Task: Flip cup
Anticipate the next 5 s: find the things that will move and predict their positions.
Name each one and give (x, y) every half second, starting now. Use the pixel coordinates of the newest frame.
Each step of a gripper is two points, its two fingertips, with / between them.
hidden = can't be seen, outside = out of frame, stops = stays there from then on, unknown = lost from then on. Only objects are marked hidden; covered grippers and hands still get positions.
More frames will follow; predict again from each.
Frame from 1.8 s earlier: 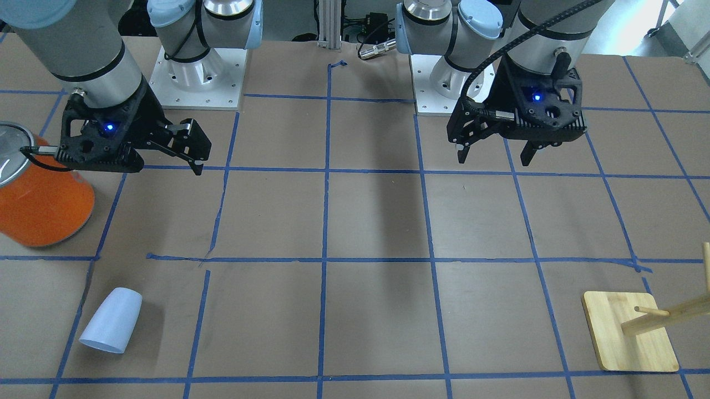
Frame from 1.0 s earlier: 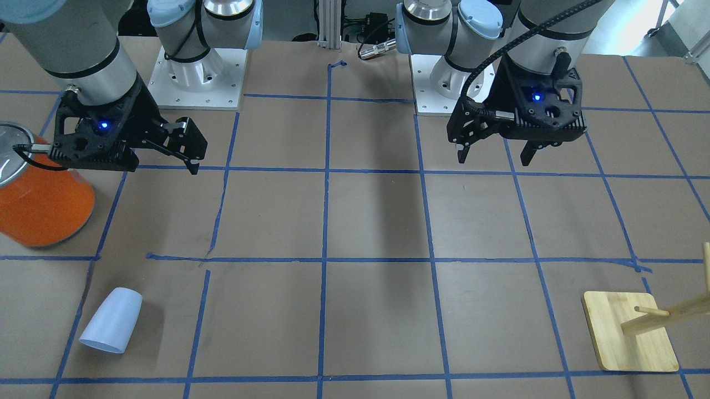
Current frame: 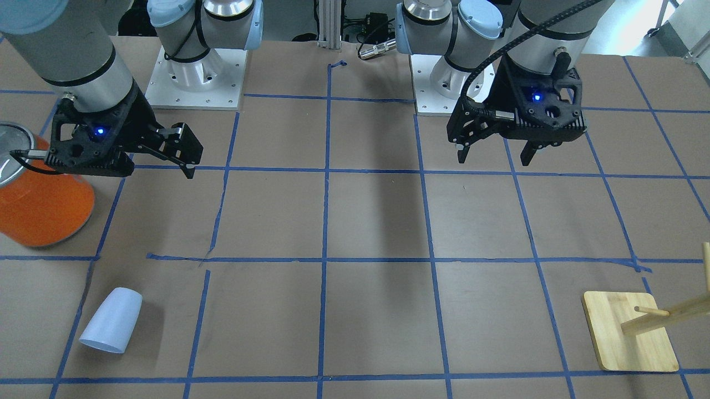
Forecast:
light blue cup: (112, 320) (112, 320) (112, 320) (112, 320) (112, 320) (112, 320) (141, 320) (200, 318) (258, 317) (309, 306) (353, 285)
robot's right gripper: (191, 174)/(135, 171) (154, 202)/(98, 196) (126, 275)/(72, 267) (129, 318)/(80, 308) (130, 331)/(84, 321) (138, 336)/(95, 326) (136, 334)/(99, 327) (156, 328)/(113, 329) (267, 309)/(232, 335) (337, 290)/(333, 325) (367, 270)/(371, 301)

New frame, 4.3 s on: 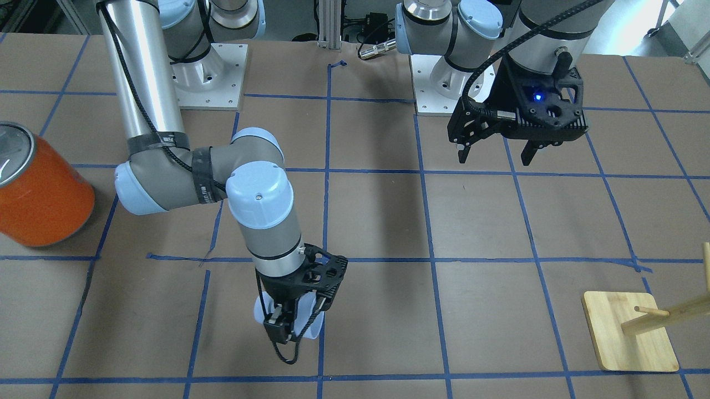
light blue cup: (288, 316) (332, 295) (362, 280) (367, 277) (371, 273) (379, 274) (387, 275) stops
robot's left gripper: (521, 162)/(463, 160) (521, 162)/(463, 160) (521, 162)/(463, 160) (521, 162)/(463, 160) (521, 162)/(463, 160) (521, 162)/(463, 160) (521, 162)/(463, 160) (519, 162)/(461, 160) (519, 165)/(464, 162) (490, 195)/(446, 186) (450, 246)/(414, 234)
robot's right gripper: (307, 302)/(290, 336) (356, 278)/(360, 310) (372, 265)/(376, 296) (374, 263)/(377, 294) (380, 258)/(384, 288) (381, 258)/(386, 289) (382, 254)/(386, 290) (370, 239)/(360, 276) (295, 226)/(250, 249) (243, 210)/(188, 216) (216, 197)/(161, 198)

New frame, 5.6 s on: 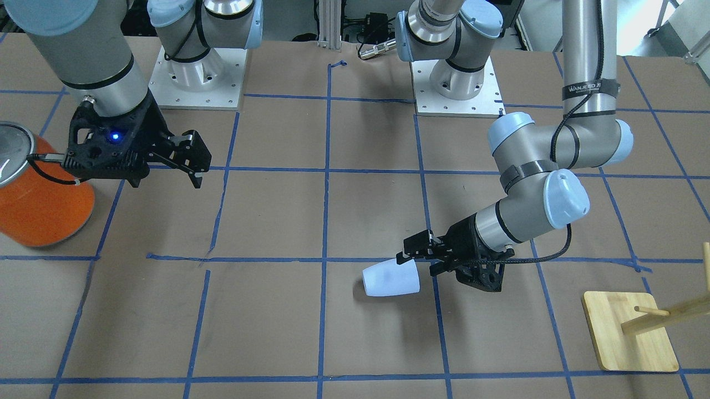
light blue cup: (392, 277) (389, 277) (386, 277) (400, 281) (429, 289) (458, 296) (488, 307) (515, 316) stops
robot's left gripper: (428, 271)/(397, 260) (410, 276)/(384, 266) (395, 275)/(381, 270) (385, 272)/(383, 271) (407, 279)/(406, 279) (477, 299)/(474, 299) (501, 313)/(499, 313) (501, 317)/(498, 317) (522, 311)/(491, 308) (528, 246)/(475, 241) (506, 162)/(448, 159)

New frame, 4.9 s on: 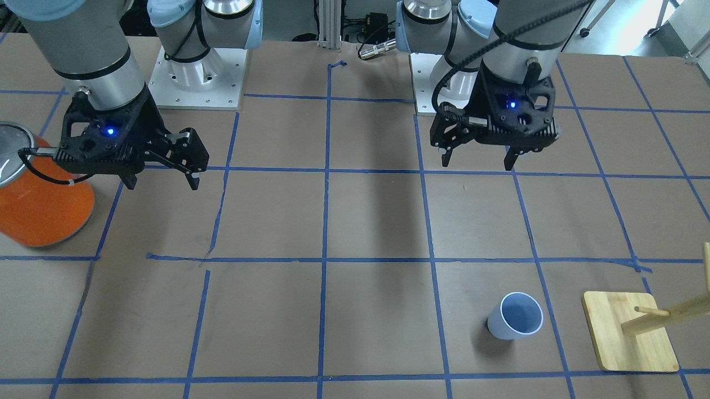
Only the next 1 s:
robot's left gripper: (504, 170)/(447, 167) (525, 140)/(465, 139) (526, 143)/(468, 141)

